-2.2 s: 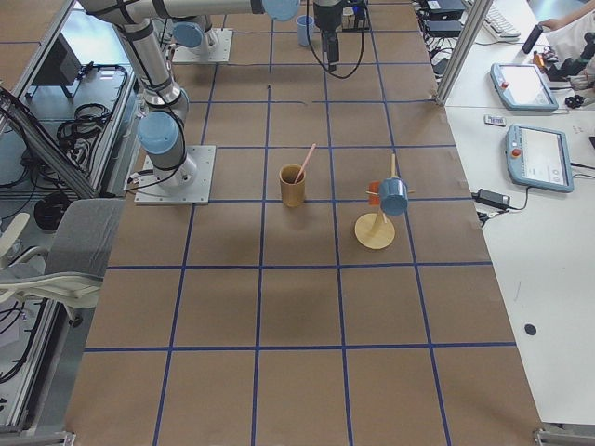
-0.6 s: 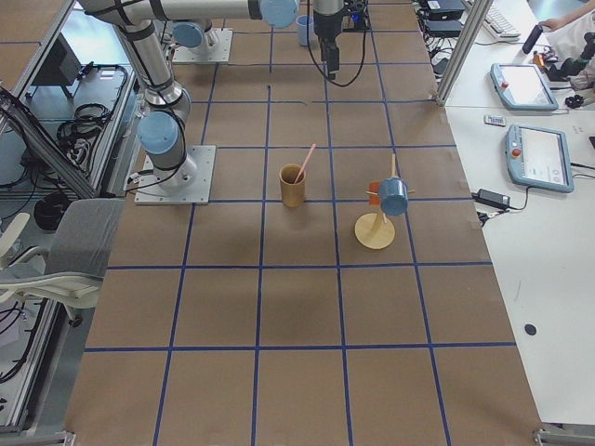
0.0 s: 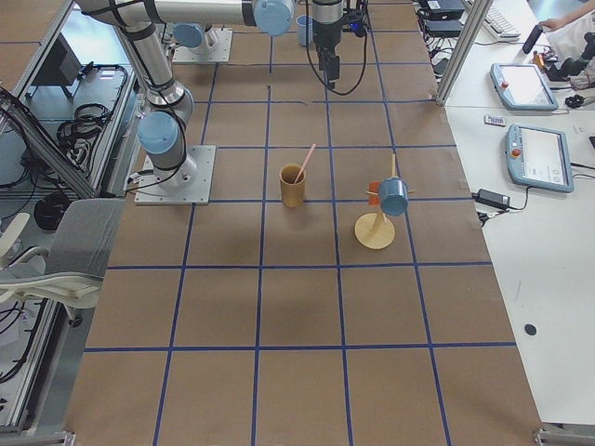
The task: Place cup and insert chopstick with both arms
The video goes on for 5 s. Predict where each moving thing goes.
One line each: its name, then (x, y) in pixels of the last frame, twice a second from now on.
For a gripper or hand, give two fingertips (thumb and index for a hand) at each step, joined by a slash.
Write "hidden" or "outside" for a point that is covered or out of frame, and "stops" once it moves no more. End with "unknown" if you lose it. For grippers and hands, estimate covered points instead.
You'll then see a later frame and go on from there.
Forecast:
light blue cup: (306, 30) hidden hidden hidden (306, 30) (306, 30) (306, 30) (307, 30) (309, 31) (318, 41) (333, 61)
pink chopstick: (301, 171) (301, 171) (301, 171) (301, 171) (301, 171) (301, 171) (301, 171) (301, 171) (301, 171) (303, 169) (307, 152)
right gripper: (331, 88)/(335, 80) (330, 109)/(336, 101) (329, 129)/(337, 122) (321, 137)/(335, 136) (311, 140)/(331, 149) (305, 143)/(327, 155) (307, 148)/(322, 157) (310, 150)/(319, 155) (312, 152)/(316, 154) (313, 150)/(318, 151) (318, 130)/(323, 131)
left gripper: outside outside outside outside (300, 30)/(303, 22) (300, 30)/(303, 23) (300, 31)/(303, 23) (301, 31)/(304, 23) (304, 32)/(307, 25) (317, 39)/(319, 33) (332, 60)/(334, 53)

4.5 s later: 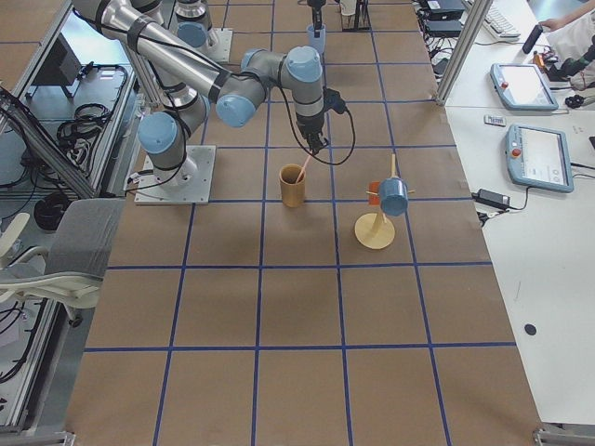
light blue cup: (316, 39) (332, 59) (347, 80) (356, 91) stops
pink chopstick: (302, 171) (306, 154) (310, 136) (317, 118) (327, 100) (337, 83) (347, 66) (353, 64) (358, 64) (361, 67) (361, 76)
right gripper: (312, 151)/(317, 153) (318, 131)/(322, 133) (323, 111)/(327, 113) (330, 93)/(334, 94) (338, 75)/(342, 76) (347, 59)/(350, 59) (355, 44)/(359, 44) (361, 42)/(364, 41) (366, 41)/(370, 40) (369, 44)/(373, 43) (369, 52)/(374, 51)
left gripper: (316, 37)/(318, 31) (331, 58)/(332, 51) (346, 79)/(347, 71) (356, 82)/(357, 74) (361, 69)/(362, 61) outside outside outside outside outside outside

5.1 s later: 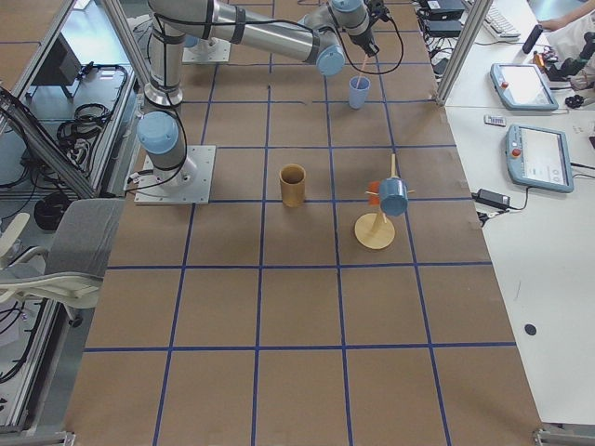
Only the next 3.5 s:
right gripper: (369, 55)/(374, 54) (372, 56)/(377, 54) (374, 57)/(380, 54) (359, 63)/(364, 58) (339, 69)/(343, 64) (318, 75)/(322, 70) (322, 74)/(325, 69) (324, 73)/(327, 68)
human hand: (543, 29)/(538, 25) outside outside outside outside outside outside (563, 25)/(560, 24)

